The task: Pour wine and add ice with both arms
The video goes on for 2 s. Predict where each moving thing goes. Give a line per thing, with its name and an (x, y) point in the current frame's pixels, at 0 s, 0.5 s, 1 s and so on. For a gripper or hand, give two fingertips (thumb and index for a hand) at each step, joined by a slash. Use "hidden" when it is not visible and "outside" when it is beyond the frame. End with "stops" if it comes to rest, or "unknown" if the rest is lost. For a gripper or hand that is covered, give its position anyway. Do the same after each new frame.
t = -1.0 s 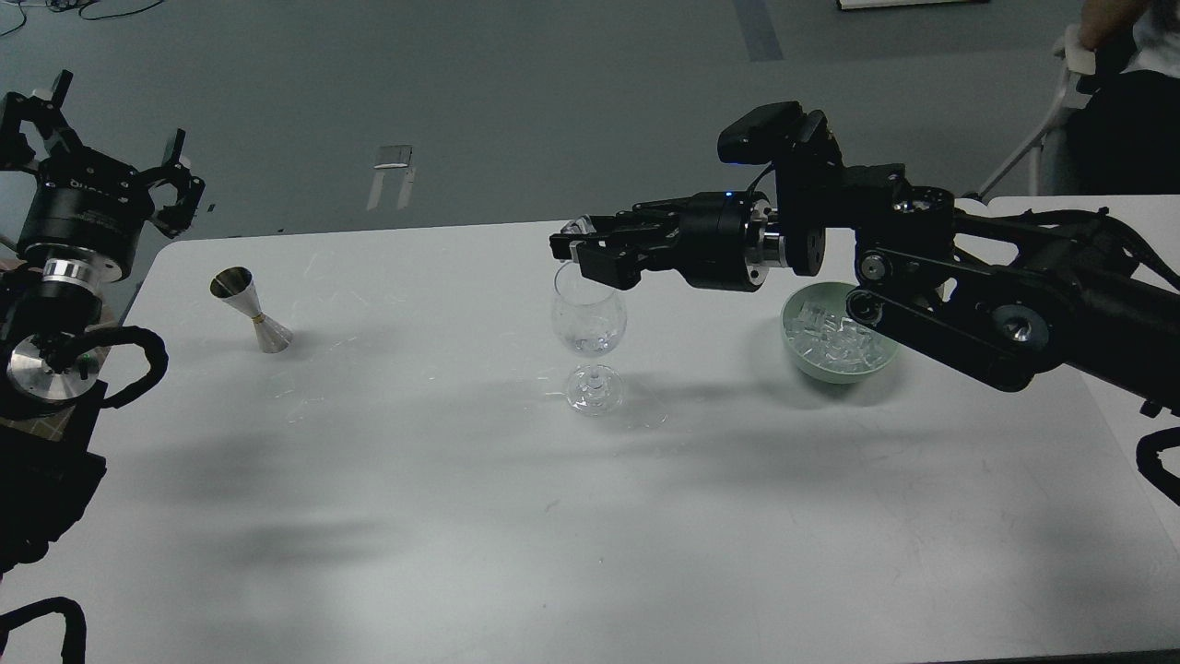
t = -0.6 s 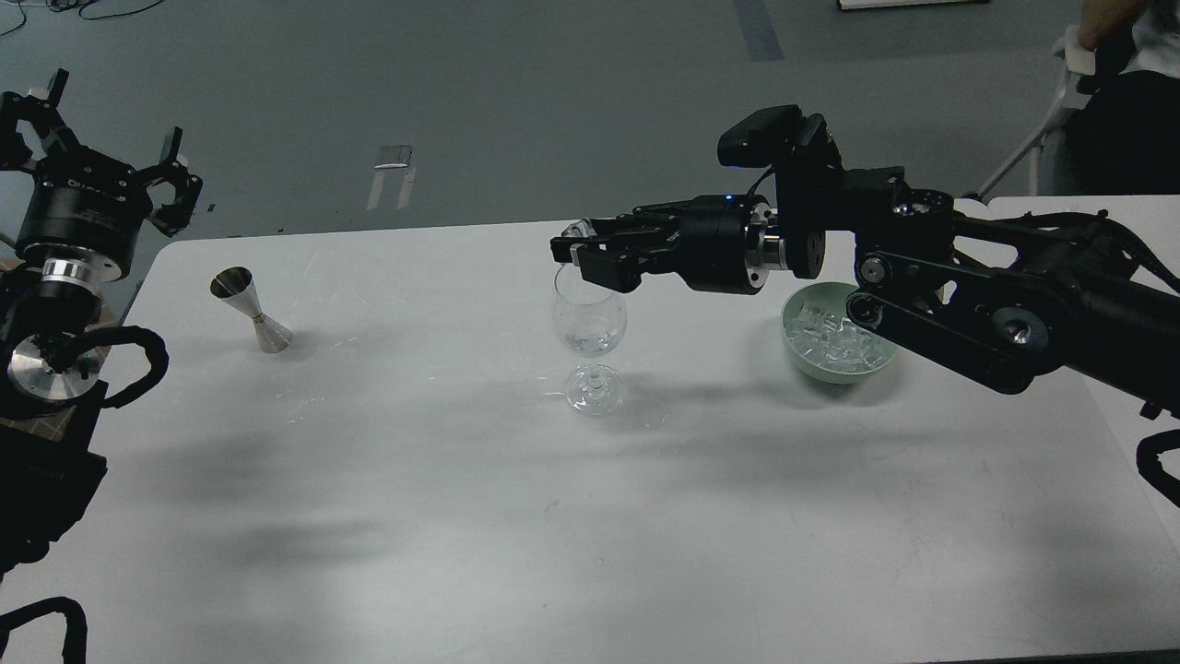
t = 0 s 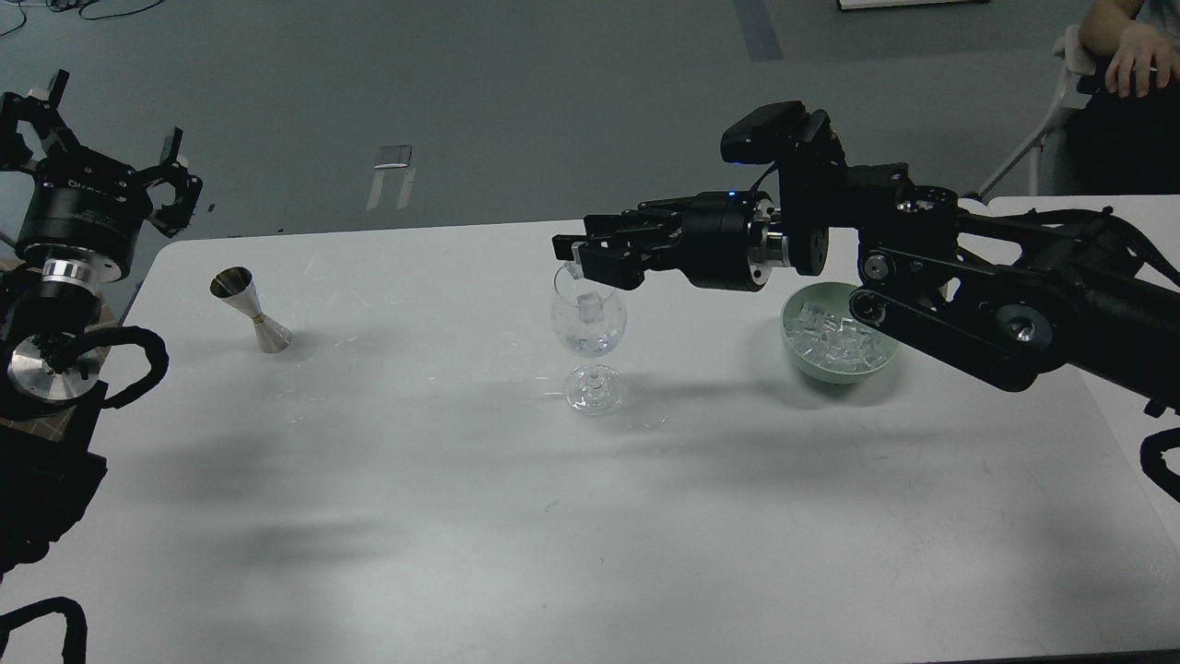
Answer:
clear ice cube: (577, 269) (588, 336) stops
human hand: (1110, 89)/(1123, 96) (1092, 109)/(1106, 116) (1091, 109)/(1106, 116) outside outside
robot's left gripper: (64, 79)/(168, 130) (63, 79)/(167, 129) (59, 75)/(165, 124) (70, 61)/(175, 115) (96, 57)/(196, 111)
robot's right gripper: (558, 255)/(590, 234) (550, 250)/(602, 215) outside outside outside

